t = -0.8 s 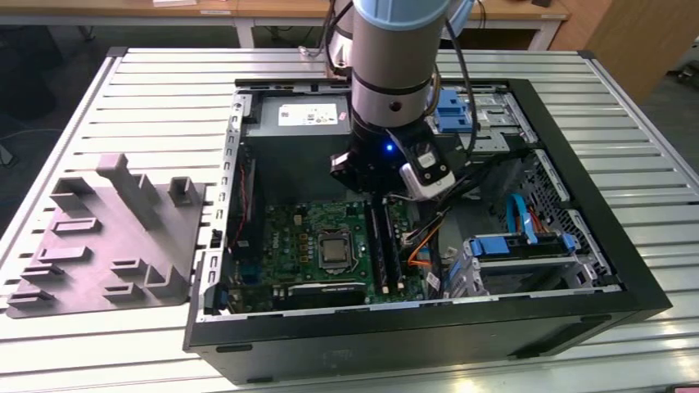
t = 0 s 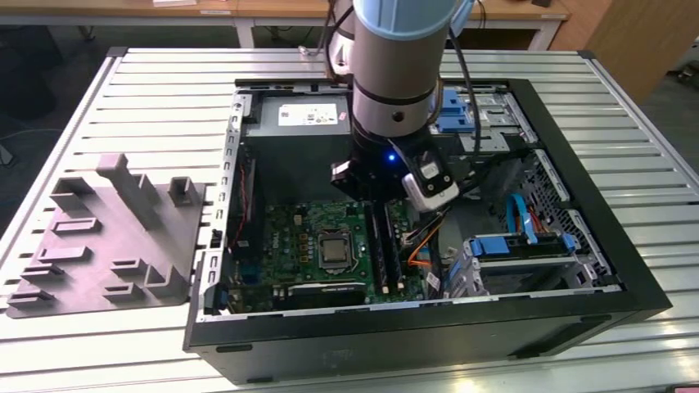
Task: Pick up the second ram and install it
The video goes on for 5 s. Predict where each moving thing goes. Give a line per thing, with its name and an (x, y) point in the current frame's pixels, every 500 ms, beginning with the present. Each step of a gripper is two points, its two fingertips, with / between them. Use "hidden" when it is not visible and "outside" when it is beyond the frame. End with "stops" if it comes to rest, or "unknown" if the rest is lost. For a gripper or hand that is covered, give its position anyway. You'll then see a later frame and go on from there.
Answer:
gripper: (381, 216)/(381, 216) (382, 223)/(382, 223) (383, 230)/(383, 230) (384, 236)/(384, 236) (385, 242)/(385, 242) (386, 249)/(386, 249) (387, 253)/(387, 253) (388, 257)/(387, 257) (388, 262)/(388, 262) stops

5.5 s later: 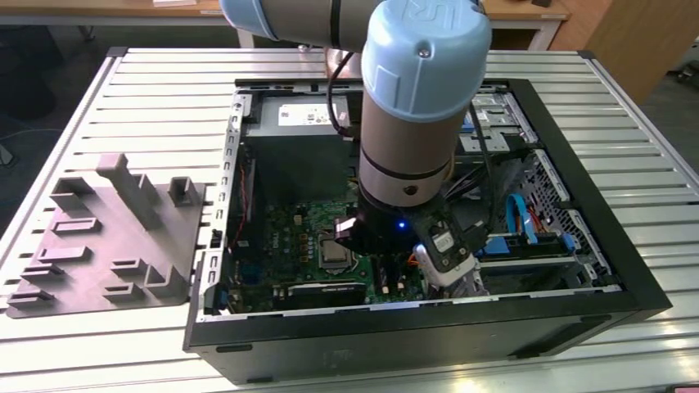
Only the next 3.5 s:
gripper: (387, 267)/(387, 267) (387, 267)/(387, 267) (387, 268)/(387, 268) (387, 266)/(387, 266) (389, 261)/(388, 261) (390, 257)/(389, 257) (389, 255)/(389, 255) (388, 247)/(387, 247)

